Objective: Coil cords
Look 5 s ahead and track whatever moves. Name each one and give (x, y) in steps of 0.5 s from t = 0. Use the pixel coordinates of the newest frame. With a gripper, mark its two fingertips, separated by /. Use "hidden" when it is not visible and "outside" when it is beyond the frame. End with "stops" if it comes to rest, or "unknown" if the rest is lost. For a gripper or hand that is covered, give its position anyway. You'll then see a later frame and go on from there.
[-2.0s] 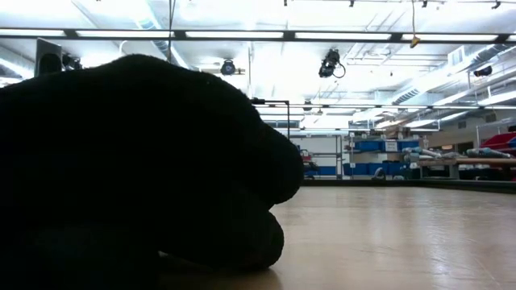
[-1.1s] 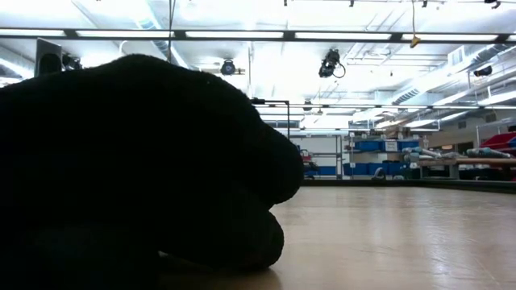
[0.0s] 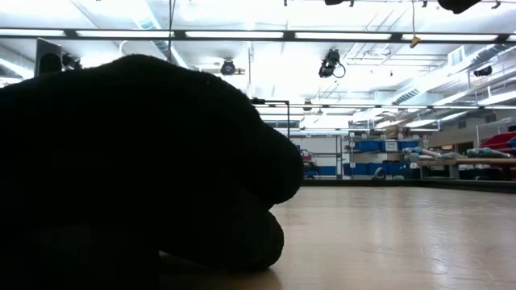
black cord spool: hidden hidden hidden hidden hidden hidden hidden (332, 0) (341, 0) (352, 0) (349, 0)
robot's right gripper: outside outside outside outside (302, 7)/(302, 7) (379, 10)/(379, 10) outside outside outside outside outside

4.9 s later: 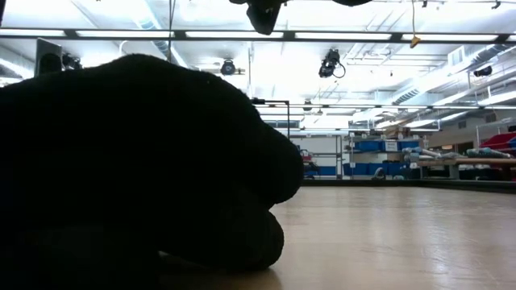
black cord spool: (352, 0) (340, 0) hidden hidden hidden hidden hidden hidden hidden hidden hidden
robot's right gripper: outside outside outside outside outside outside (344, 7)/(342, 10) (351, 14)/(349, 15) outside outside outside

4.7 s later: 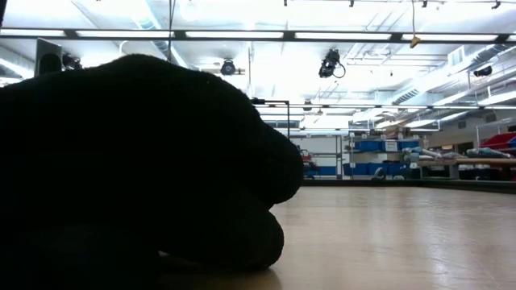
black cord spool: hidden hidden hidden hidden hidden hidden hidden (340, 26) (345, 60) (384, 150) (392, 172)
black cord: hidden hidden hidden hidden hidden (352, 5) (393, 10) (378, 28) (382, 55) (422, 168) (431, 196)
robot's left gripper: outside outside outside outside outside outside outside (324, 44)/(324, 44) (336, 125)/(336, 125) (331, 130)/(331, 130) (341, 111)/(341, 111)
robot's right gripper: outside outside outside outside outside outside (414, 12)/(414, 12) (416, 23)/(416, 24) (418, 65)/(417, 66) (440, 128)/(430, 134) (440, 91)/(432, 103)

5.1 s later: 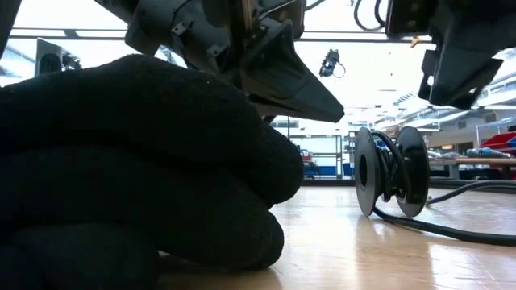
robot's left gripper: (340, 109)/(340, 109) (330, 113)/(331, 111) (301, 99)/(299, 88) (335, 86)/(330, 85) (318, 112)/(312, 98) (307, 137)/(306, 122) (340, 123)/(354, 100) (351, 115)/(369, 90) (362, 113)/(382, 84) (364, 57)/(381, 14) outside
robot's right gripper: (438, 91)/(433, 104) (420, 90)/(423, 109) (454, 90)/(434, 120) (423, 115)/(396, 120) (511, 144)/(485, 157) outside/(506, 159) (431, 97)/(432, 125) (433, 126)/(433, 147) (465, 181)/(456, 189) (474, 149)/(462, 159) (478, 153)/(468, 157)

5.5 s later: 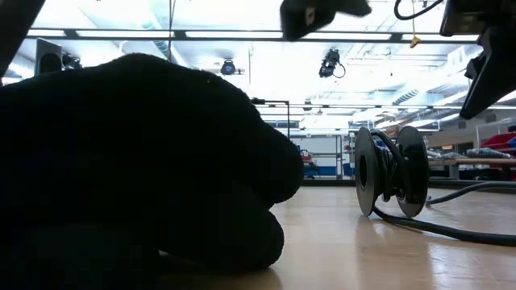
black cord spool: (391, 172) (391, 172) (391, 172) (389, 172) (385, 172) (381, 172) (366, 166) (352, 162) stops
black cord: (431, 196) (431, 196) (431, 196) (430, 196) (429, 196) (428, 196) (415, 186) (399, 181) (398, 181) (398, 181) (402, 177)
robot's left gripper: (366, 11)/outside (360, 27)/(358, 5) (385, 68)/(365, 72) (369, 109)/(346, 117) (378, 133)/(353, 144) (380, 151)/(375, 154) (368, 145)/(368, 145) (353, 148)/(353, 148) stops
robot's right gripper: (469, 111)/(463, 117) (476, 109)/(468, 116) (481, 105)/(473, 112) (477, 103)/(470, 110) (478, 98)/(471, 107) (482, 98)/(474, 107) (505, 92)/(487, 104) outside/(487, 145) (489, 169)/(455, 154) (456, 189)/(433, 173) (473, 189)/(472, 189)

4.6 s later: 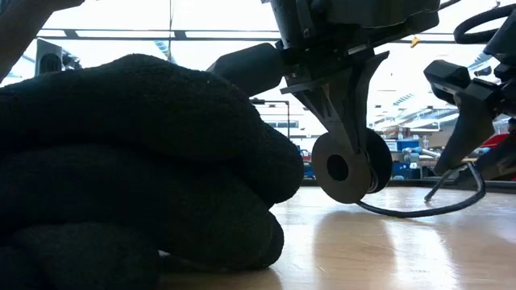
black cord spool: (352, 164) (351, 164) (374, 158) (412, 127) (441, 96) (447, 80) (452, 52) (457, 49) (459, 63) (448, 76) (434, 84)
black cord: (398, 180) (403, 176) (417, 135) (437, 100) (442, 97) (457, 100) (468, 61) (472, 54) (471, 64) (463, 77) (452, 86)
robot's left gripper: (354, 149)/(354, 149) (353, 149)/(353, 149) (365, 146)/(365, 146) (419, 94)/(419, 94) (444, 74)/(444, 74) (444, 50)/(444, 50) (431, 16)/(431, 16) (424, 21)/(424, 21) (415, 59)/(415, 59) (408, 66)/(408, 66) (398, 73)/(397, 73)
robot's right gripper: (451, 185)/(434, 173) (489, 179)/(487, 179) (490, 55)/(489, 55) (435, 45)/(434, 45) (392, 56)/(391, 57) (418, 113)/(417, 113) (476, 130)/(476, 130) (500, 99)/(489, 104) (504, 101)/(491, 110) outside outside

